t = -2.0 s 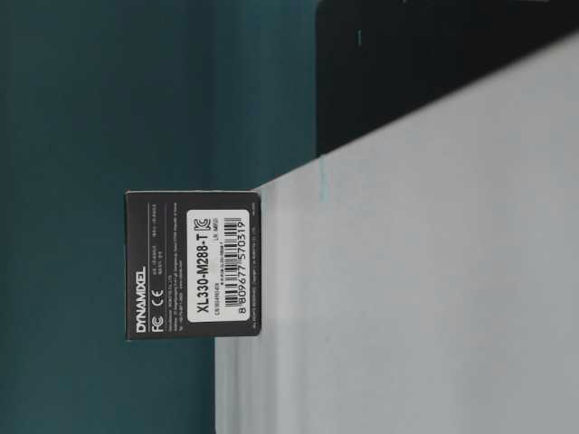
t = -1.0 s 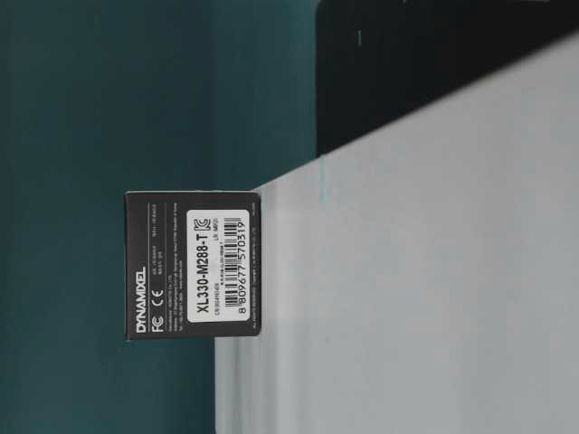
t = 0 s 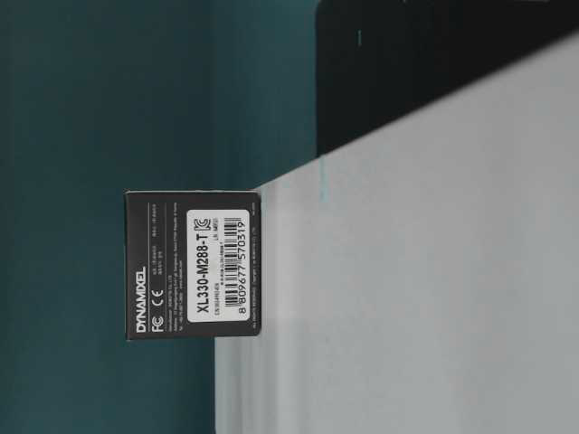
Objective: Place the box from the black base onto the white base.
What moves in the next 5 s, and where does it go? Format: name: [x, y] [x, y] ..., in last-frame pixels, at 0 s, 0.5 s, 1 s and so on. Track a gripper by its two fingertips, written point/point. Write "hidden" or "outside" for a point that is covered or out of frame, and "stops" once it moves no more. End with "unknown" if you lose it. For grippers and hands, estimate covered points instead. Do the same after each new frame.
black Dynamixel box: hidden hidden hidden hidden hidden [393, 7] [266, 110] [136, 216] [131, 297] [172, 295] [194, 299]
black robot gripper: outside outside outside outside outside outside outside [157, 260]/[150, 233] [209, 293]/[198, 261] [254, 286]/[233, 258] [281, 290]/[252, 261]

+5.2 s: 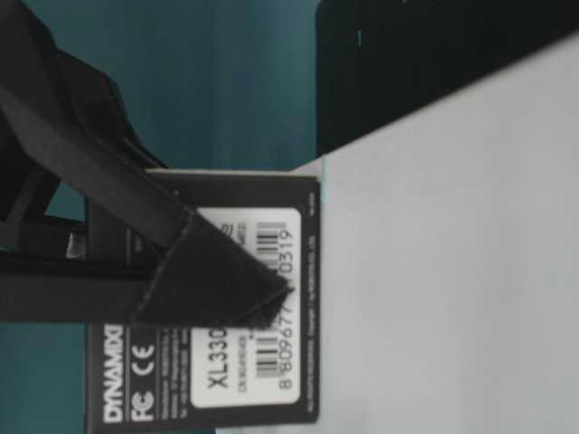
black Dynamixel box: [204, 300] [202, 307] [201, 315] stops
black robot gripper: [292, 291]/[261, 262] [219, 249]/[217, 226] [145, 206]/[174, 190] outside outside outside outside outside outside outside outside

